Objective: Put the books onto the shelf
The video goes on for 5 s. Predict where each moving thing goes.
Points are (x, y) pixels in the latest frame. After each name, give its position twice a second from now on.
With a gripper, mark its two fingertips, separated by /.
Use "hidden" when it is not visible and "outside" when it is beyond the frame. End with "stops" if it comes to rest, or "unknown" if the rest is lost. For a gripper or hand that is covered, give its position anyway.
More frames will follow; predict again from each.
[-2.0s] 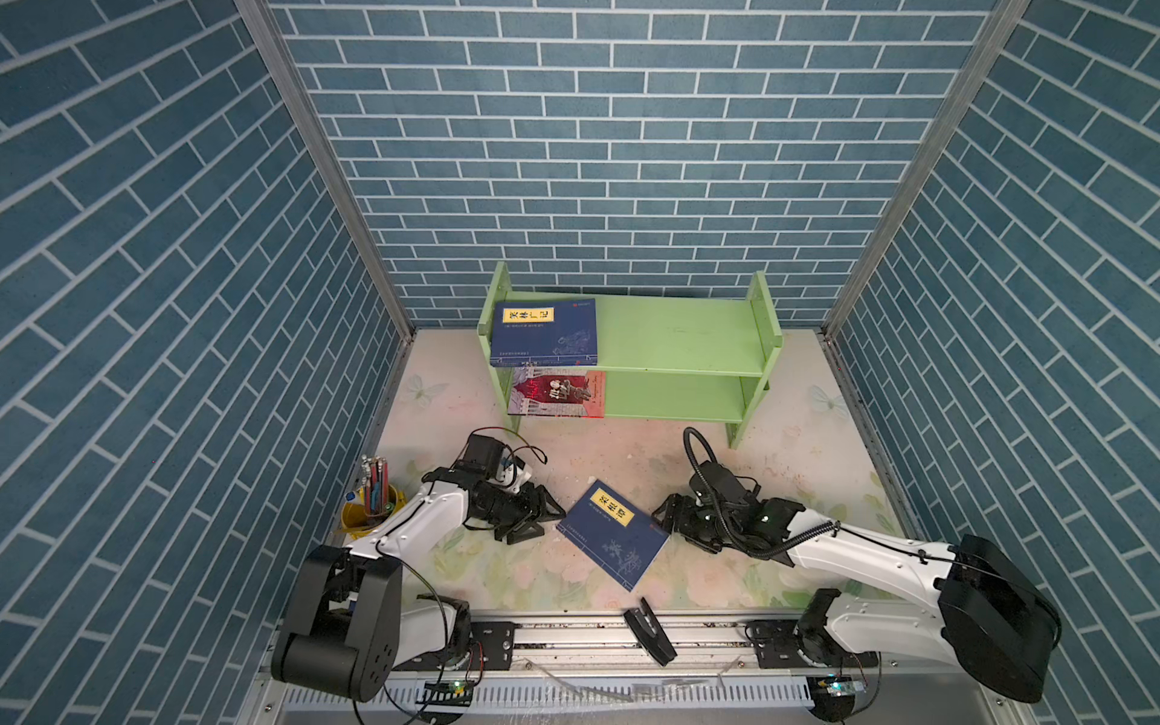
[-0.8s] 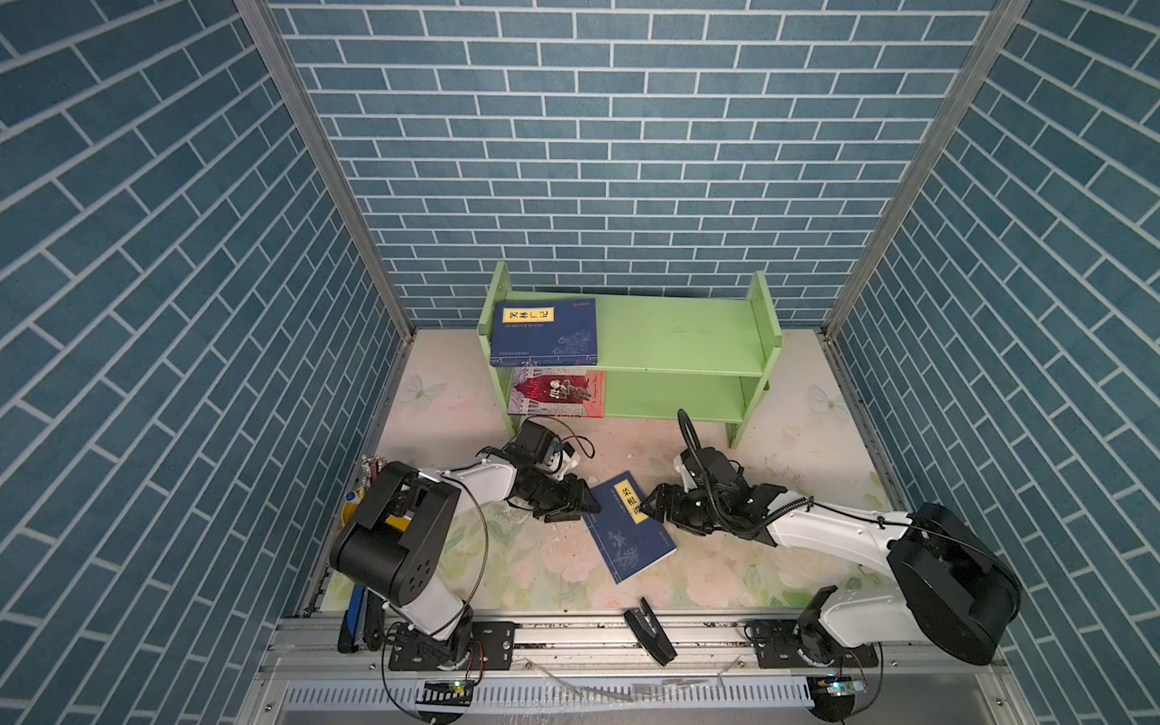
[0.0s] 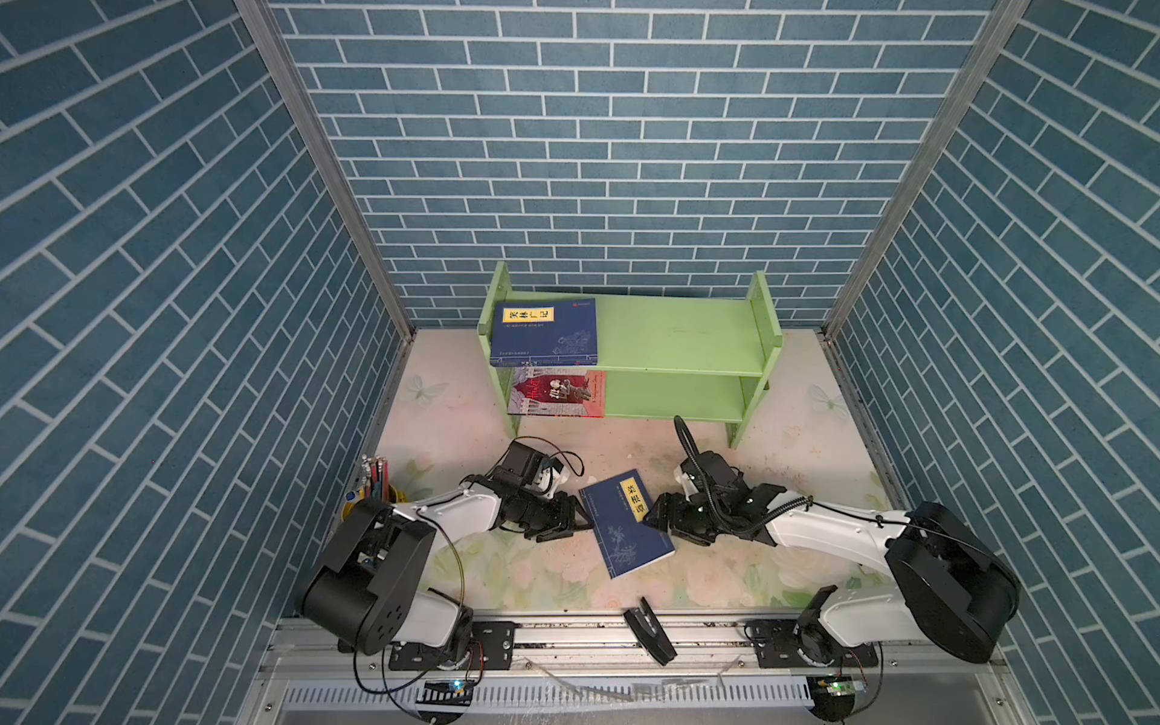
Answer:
blue book with yellow label: (627, 524) (623, 515) (623, 511) (626, 510) (627, 504) (621, 487) (615, 472) (608, 470) (607, 468) (604, 373) (570, 283)
robot's left gripper: (574, 533)/(592, 526) (590, 524)/(607, 520) (590, 523)/(607, 520) (584, 520)/(603, 518) (584, 497)/(601, 495) (566, 484)/(578, 479) (575, 487)/(584, 476) (587, 470)/(590, 465) (587, 469)/(588, 467) (590, 382)/(591, 383) (551, 280)/(552, 278)
robot's right gripper: (645, 522)/(671, 532) (632, 524)/(652, 533) (635, 523)/(645, 528) (643, 525)/(645, 526) (640, 510)/(642, 511) (643, 498)/(645, 498) (639, 481)/(641, 482) (634, 480)/(635, 481) (640, 466)/(659, 469) (698, 410)/(724, 409) (666, 362)/(686, 364)

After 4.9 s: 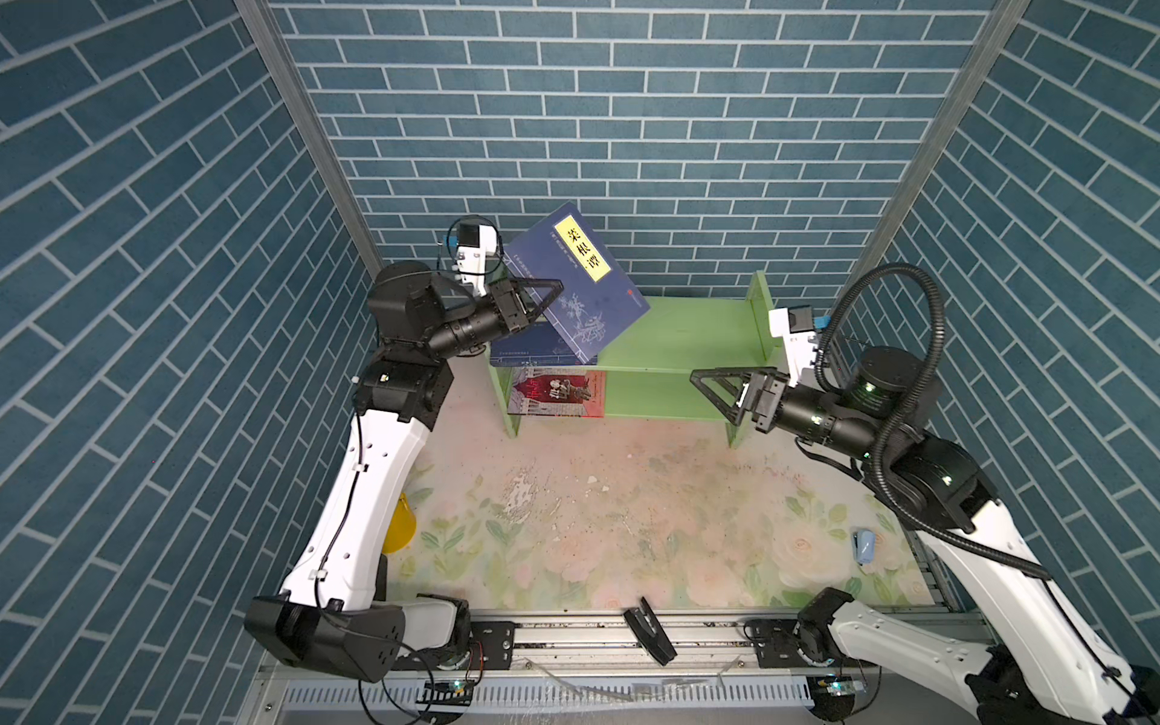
blue book with yellow label: (573, 283) (564, 283) (560, 288) (560, 288) (565, 289) (597, 303) (604, 325) (604, 334) (588, 324) (572, 316) (565, 315)
robot's left gripper: (559, 286)/(560, 285) (548, 286)/(549, 283) (546, 290)/(546, 287) (546, 291)/(547, 288) (539, 309)/(542, 294) (526, 331)/(526, 317) (532, 334)/(530, 322) (557, 340)/(557, 336) (535, 327)/(535, 326) (528, 322)/(528, 321) (480, 331)/(485, 321)
robot's right gripper: (691, 374)/(712, 373) (630, 336)/(641, 343) (597, 321)/(603, 330) (587, 310)/(589, 313) (593, 308)/(593, 309) (639, 321)/(639, 322) (648, 346)/(648, 346) (647, 352)/(646, 352) (637, 332)/(634, 336) (614, 339)/(614, 341) (604, 333)/(604, 334)

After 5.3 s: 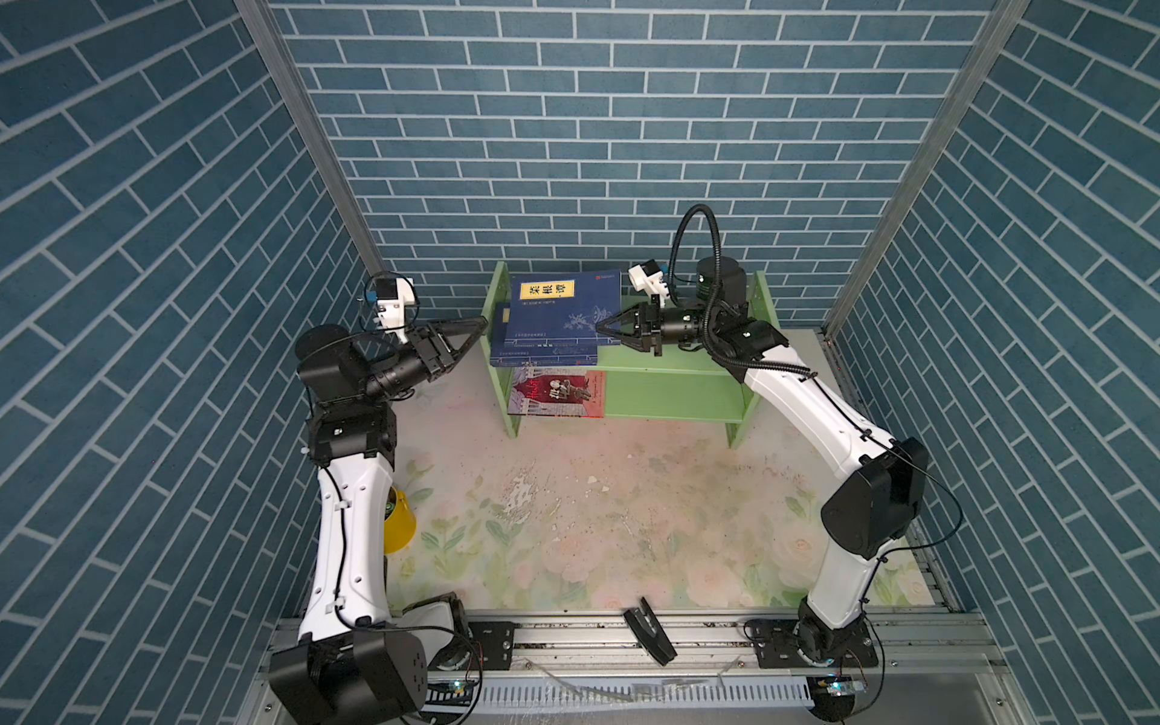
blue book with yellow label: (562, 312) (549, 319) (546, 326) stops
robot's left gripper: (478, 329)/(484, 321) (478, 324)/(484, 316) (484, 325)/(489, 318) (485, 331)/(494, 326) (484, 338)/(497, 335) (485, 341)/(498, 340) (485, 345)/(499, 344) (483, 349)/(499, 350) (472, 353)/(495, 357) (455, 365)/(484, 375) (463, 353)/(488, 366)
robot's right gripper: (597, 329)/(597, 330) (578, 333)/(579, 334) (575, 328)/(581, 337) (583, 332)/(594, 343) (597, 334)/(611, 343) (598, 334)/(607, 338) (597, 334)/(602, 336) (595, 337)/(598, 338) (591, 333)/(597, 336) (616, 329)/(625, 332) (637, 350)/(646, 353)

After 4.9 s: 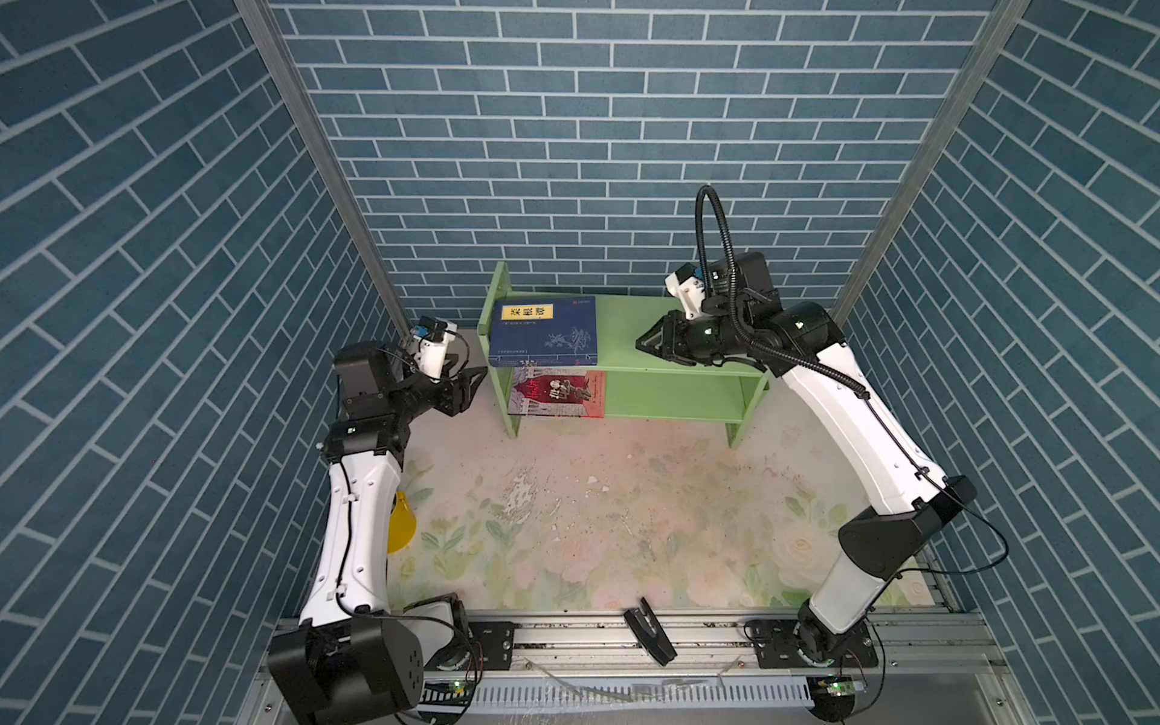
robot's left gripper: (460, 358)/(486, 370) (474, 352)/(499, 366) (475, 348)/(501, 362) (476, 357)/(502, 371) (475, 357)/(501, 371) (474, 356)/(500, 370) (474, 354)/(500, 367) (478, 362)/(503, 375) (475, 352)/(500, 366) (478, 365)/(503, 378) (491, 432)/(512, 445)
robot's right gripper: (637, 344)/(646, 347) (639, 353)/(648, 355) (632, 355)/(640, 357) (599, 381)/(604, 382) (581, 376)/(585, 377) (579, 372)/(583, 373) (584, 367)/(588, 368) (584, 365)/(589, 366) (584, 367)/(589, 368) (616, 390)/(622, 390) (625, 468)/(626, 468)

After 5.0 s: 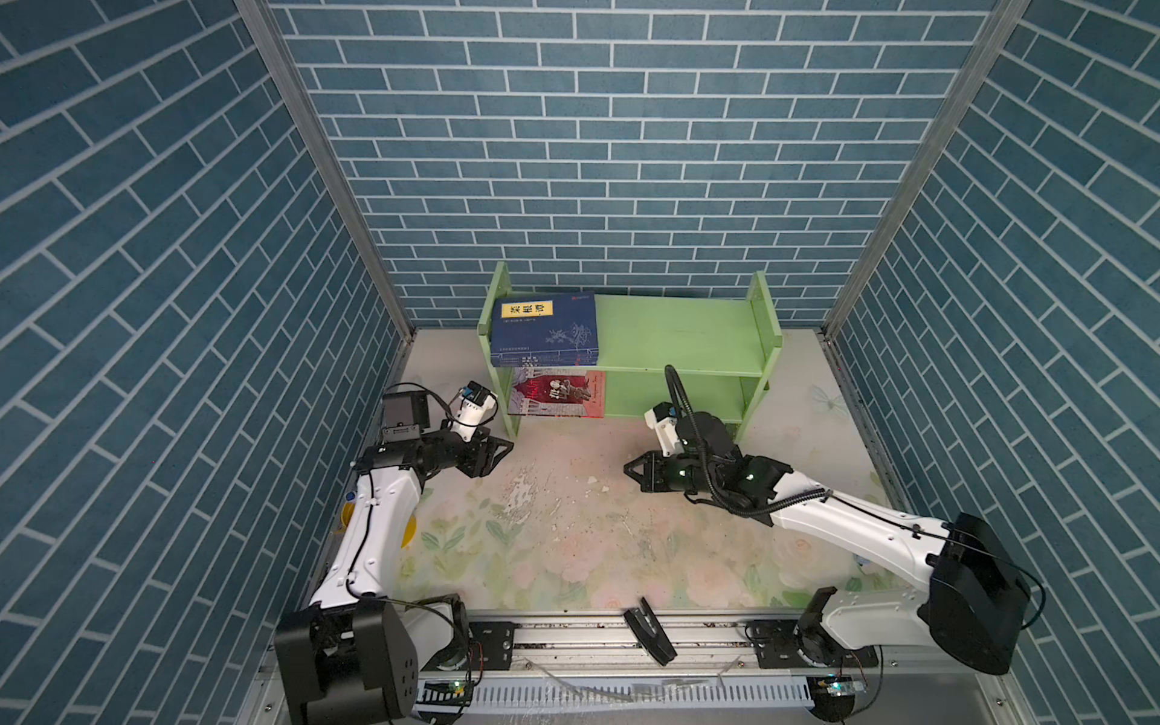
robot's left gripper: (491, 432)/(512, 445) (484, 412)/(506, 424) (487, 402)/(508, 413) (488, 406)/(507, 418) (494, 405)/(513, 418) (494, 409)/(514, 422) (502, 407)/(521, 413) (536, 425)/(549, 429) (540, 424)/(544, 423) (531, 416)/(531, 416) (534, 414)/(534, 414)
robot's right gripper: (625, 468)/(626, 468) (618, 455)/(618, 455) (617, 437)/(617, 437) (603, 427)/(603, 427) (599, 417)/(599, 417) (600, 425)/(601, 425) (622, 462)/(625, 461) (658, 467)/(658, 467) (668, 459)/(669, 459) (670, 463)/(671, 463) (657, 460)/(657, 460)

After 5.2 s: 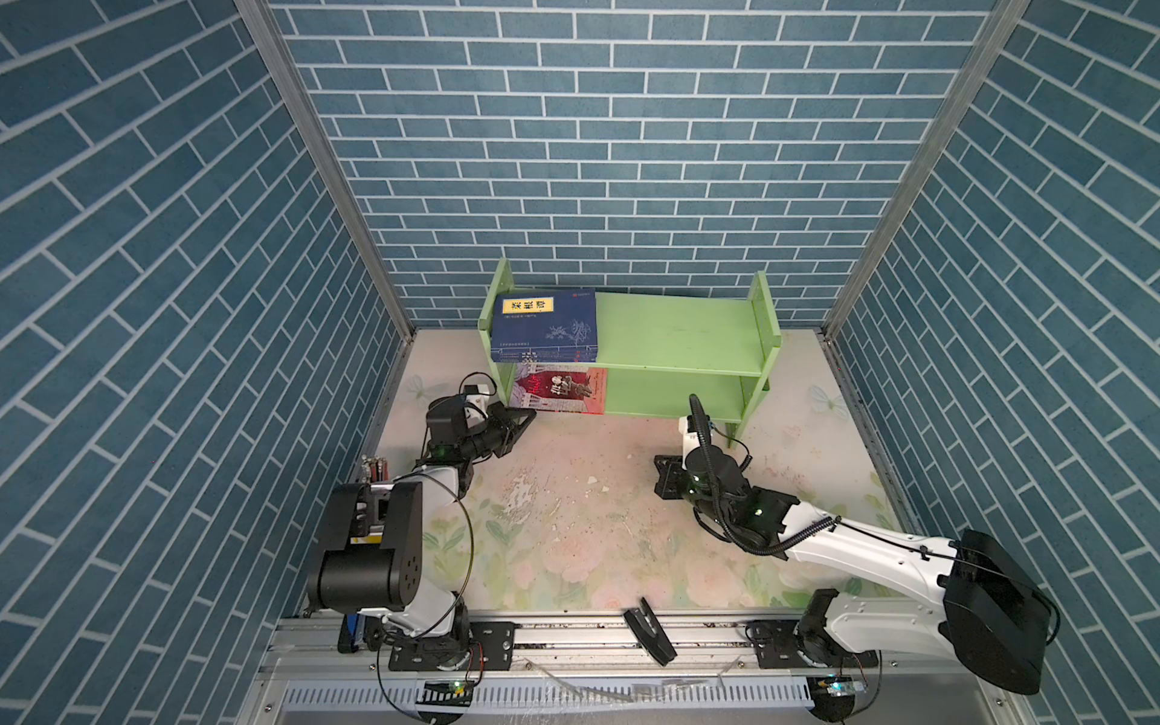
robot's left gripper: (534, 412)/(534, 412) (534, 411)/(534, 411) (534, 412)/(534, 412) (533, 411)/(533, 411) (533, 412)/(533, 412) (533, 413)/(533, 412) (525, 410)/(525, 410) (517, 410)/(517, 410) stops
robot's right gripper: (656, 459)/(656, 459) (655, 459)/(655, 459) (628, 451)/(628, 451) (607, 435)/(607, 435) (601, 416)/(601, 416) (600, 415)/(600, 415) (601, 412)/(601, 412) (607, 414)/(608, 414) (617, 409)/(617, 409) stops

